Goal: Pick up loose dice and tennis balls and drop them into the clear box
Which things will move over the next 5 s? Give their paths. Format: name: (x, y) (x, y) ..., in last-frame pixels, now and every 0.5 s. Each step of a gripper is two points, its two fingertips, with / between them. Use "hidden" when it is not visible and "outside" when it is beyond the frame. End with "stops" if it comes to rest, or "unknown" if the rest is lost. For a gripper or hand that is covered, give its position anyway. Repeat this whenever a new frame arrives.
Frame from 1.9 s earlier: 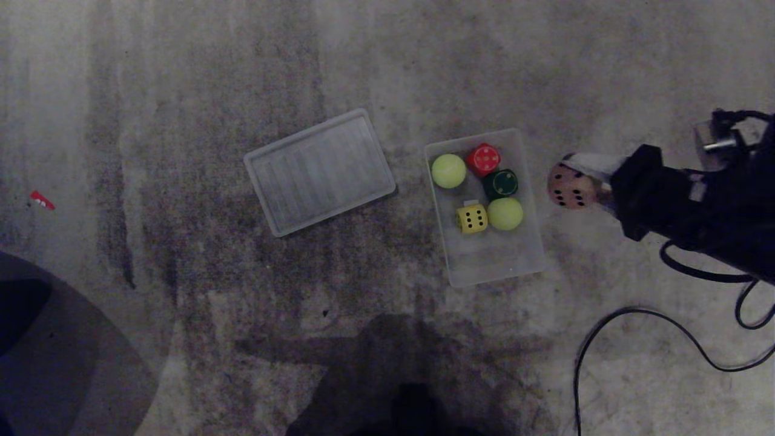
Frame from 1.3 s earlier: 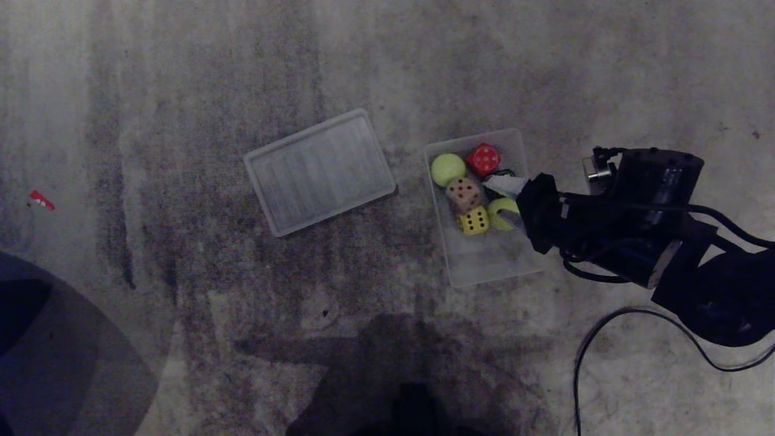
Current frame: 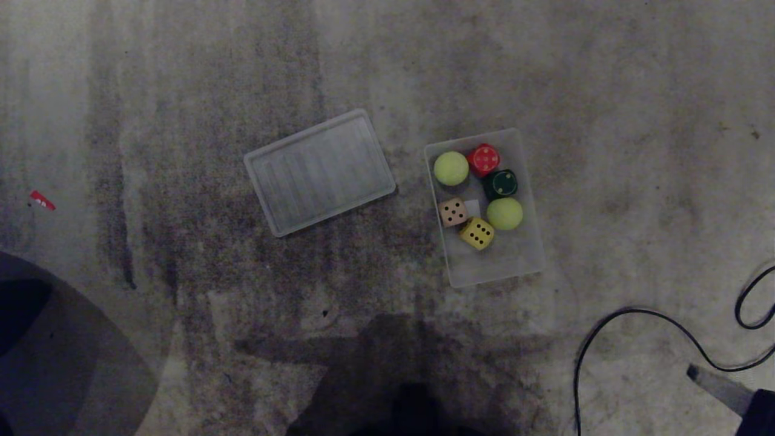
pink die: (453, 213) (453, 213) (453, 213) (453, 213) (455, 214) (514, 226) (518, 226) (523, 229) (543, 237) (580, 252) (605, 256)
yellow die: (477, 234) (477, 234) (477, 234) (477, 234) (480, 235) (533, 250) (536, 251) (541, 253) (559, 261) (592, 279) (615, 283)
clear plastic lid: (320, 172) (320, 172) (320, 172) (320, 172) (325, 173) (391, 164) (395, 163) (402, 163) (425, 163) (471, 166) (504, 160)

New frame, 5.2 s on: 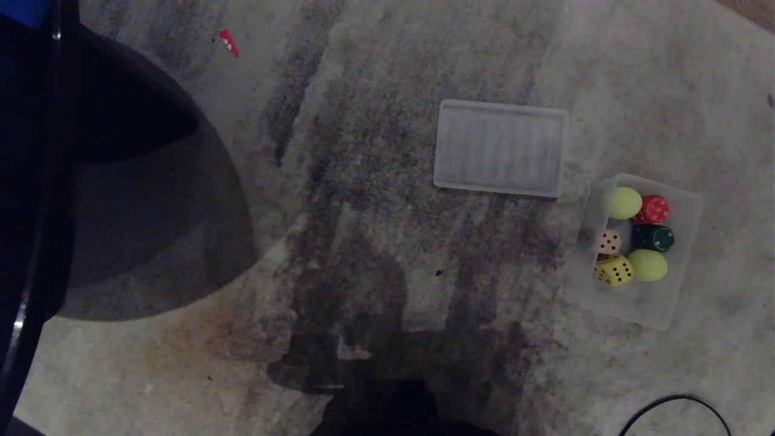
pink die: (603, 243) (605, 247) (605, 248) (605, 248) (605, 248) (594, 258) (581, 271) (570, 284) (563, 293) (569, 312) (569, 314)
yellow die: (613, 270) (614, 274) (614, 275) (614, 275) (614, 275) (603, 284) (591, 296) (581, 308) (575, 317) (580, 338) (580, 339)
clear plastic lid: (501, 148) (502, 151) (503, 153) (503, 153) (503, 153) (495, 170) (486, 191) (478, 211) (475, 223) (477, 240) (477, 241)

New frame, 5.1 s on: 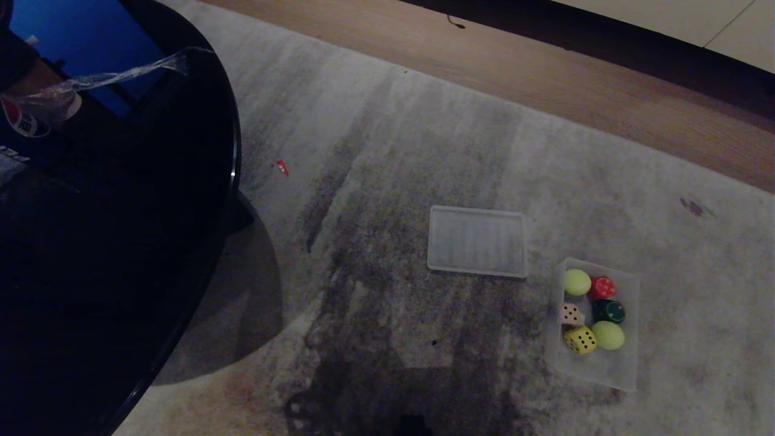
pink die: (569, 314) (569, 314) (569, 314) (569, 313) (573, 309) (583, 297) (592, 286) stops
yellow die: (580, 339) (580, 339) (580, 339) (580, 339) (584, 334) (592, 323) (601, 313) stops
clear plastic lid: (477, 241) (477, 241) (477, 241) (477, 241) (480, 234) (486, 216) (493, 200) stops

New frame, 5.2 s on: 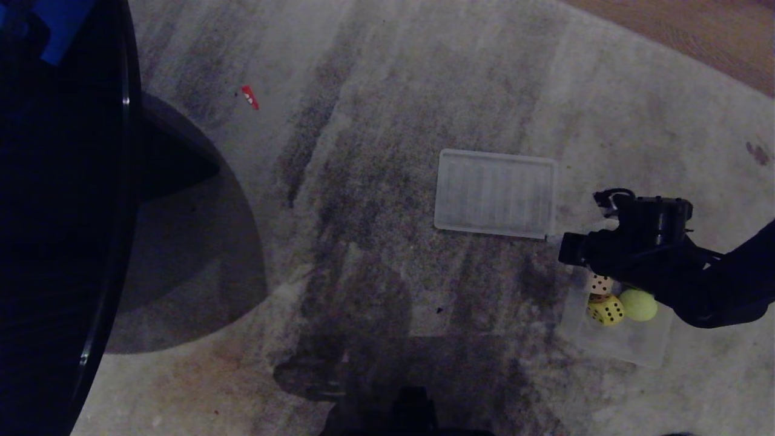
clear plastic lid: (495, 195) (495, 195) (495, 195) (495, 195) (495, 195) (495, 195) (503, 203) (512, 213) (522, 223) (539, 251) (552, 269)
right gripper: (545, 239)/(545, 251) (550, 272)/(536, 262) (548, 256)/(536, 248) (549, 221)/(542, 232) (544, 199)/(539, 223) (541, 200)/(540, 217) (553, 211)/(553, 222) (569, 223)/(568, 230) (584, 235)/(584, 239) (605, 258)/(605, 262) (621, 274)/(621, 278)

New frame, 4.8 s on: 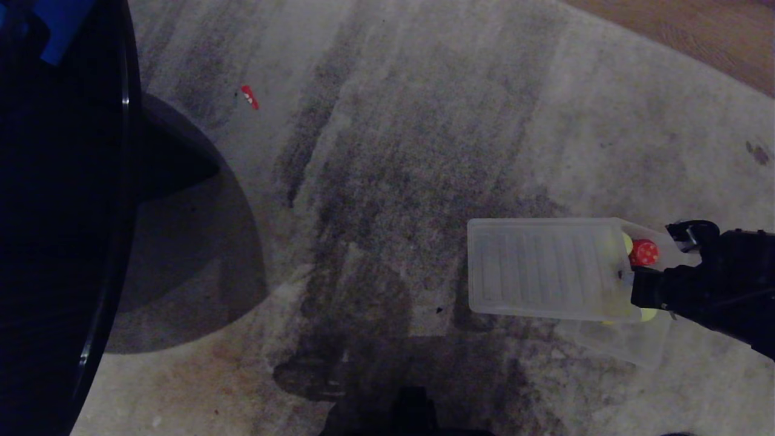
pink die: (598, 282) (598, 282) (598, 282) (598, 282) (598, 282) (598, 282) (595, 285) (590, 291) (584, 297) (575, 309) (568, 322)
yellow die: (604, 310) (604, 310) (604, 310) (604, 310) (604, 310) (604, 310) (602, 312) (597, 317) (591, 322) (583, 334) (576, 348)
clear plastic lid: (550, 269) (555, 270) (556, 270) (556, 270) (560, 255) (564, 240) (567, 239) stops
right gripper: (618, 274)/(618, 277) (625, 276)/(625, 279) (626, 276)/(626, 280) (626, 275)/(626, 279) (632, 263)/(632, 268) (638, 252)/(638, 257) (642, 251)/(642, 256) (644, 251)/(644, 256) stops

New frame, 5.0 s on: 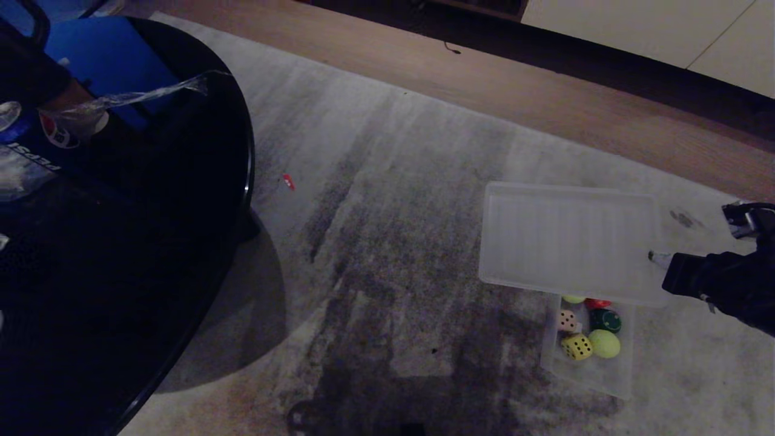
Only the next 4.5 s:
pink die: (568, 322) (561, 336) (555, 351) (550, 364) (549, 376) (557, 399) (559, 405) (559, 412) (558, 425) hidden
yellow die: (576, 348) (572, 361) (568, 375) (565, 390) (565, 401) (573, 425) (575, 431) (574, 434) hidden hidden

